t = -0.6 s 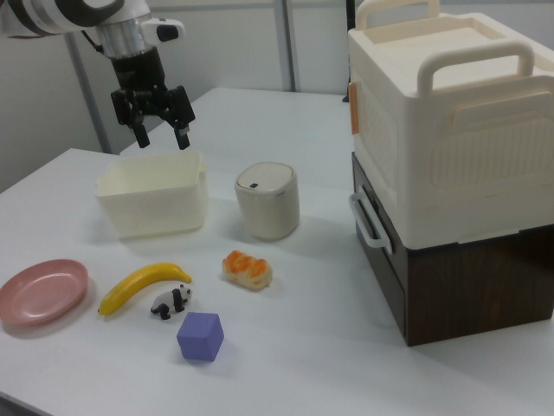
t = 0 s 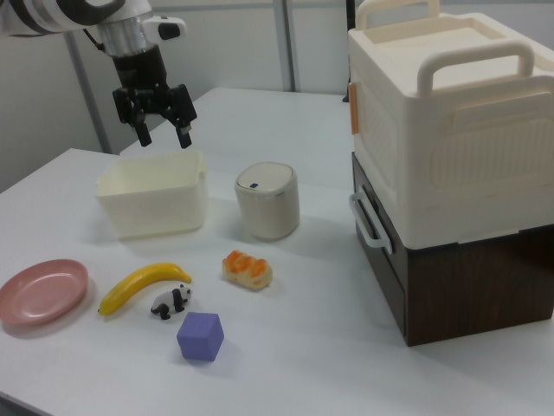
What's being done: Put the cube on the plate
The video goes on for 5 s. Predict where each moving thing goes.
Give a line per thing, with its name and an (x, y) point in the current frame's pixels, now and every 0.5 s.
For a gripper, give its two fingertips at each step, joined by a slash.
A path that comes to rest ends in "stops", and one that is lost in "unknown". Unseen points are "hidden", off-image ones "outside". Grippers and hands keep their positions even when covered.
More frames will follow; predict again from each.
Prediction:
purple cube: (201, 336) (201, 336) (201, 336) (201, 336) (200, 334) (198, 325) (196, 316) (176, 301) (85, 265) (33, 281) (40, 284)
gripper: (185, 146)/(148, 145) (187, 146)/(150, 144) (194, 153)/(154, 153) (208, 217)/(164, 216) (208, 296)/(163, 294) (214, 323)/(170, 321) (213, 334)/(187, 333) (191, 291)/(166, 293) (92, 259)/(68, 265) (41, 275)/(14, 282) (53, 262)/(12, 273)

